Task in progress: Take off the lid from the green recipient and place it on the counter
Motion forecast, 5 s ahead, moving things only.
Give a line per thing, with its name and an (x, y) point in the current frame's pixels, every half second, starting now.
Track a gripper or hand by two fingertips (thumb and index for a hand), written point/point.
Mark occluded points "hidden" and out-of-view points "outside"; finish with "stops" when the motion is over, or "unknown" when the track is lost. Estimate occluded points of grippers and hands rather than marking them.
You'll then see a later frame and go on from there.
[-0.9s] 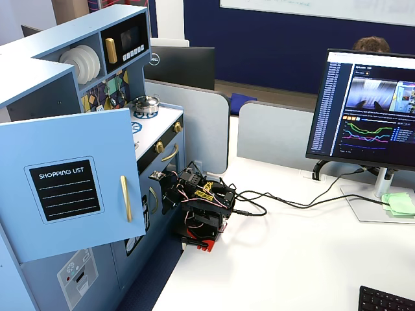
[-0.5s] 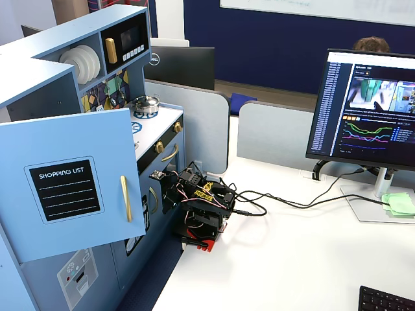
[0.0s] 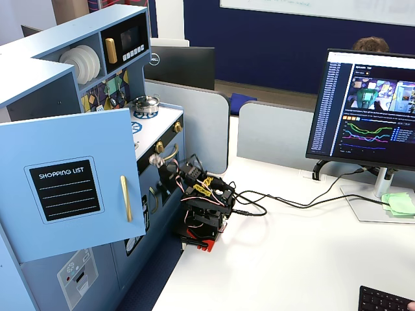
green lid: hidden hidden hidden hidden hidden hidden (104, 117) (121, 115) (135, 120) (137, 130) (138, 131)
black robot gripper: (160, 203)/(163, 199) (124, 151)/(128, 144) (117, 142)/(123, 135) (113, 137)/(119, 128) (114, 133)/(118, 129) (114, 132)/(117, 129) (115, 123)/(117, 120) (128, 121)/(131, 118) (139, 126)/(143, 124) (140, 132)/(146, 131) (137, 127)/(149, 125)
human hand: (414, 310)/(408, 306) outside outside outside outside outside outside outside outside (412, 225)/(402, 249) outside

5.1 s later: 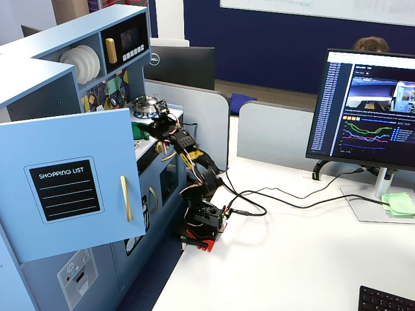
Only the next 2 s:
black robot gripper: (137, 126)/(150, 124) (158, 189)/(163, 187) (161, 214)/(164, 211) stops

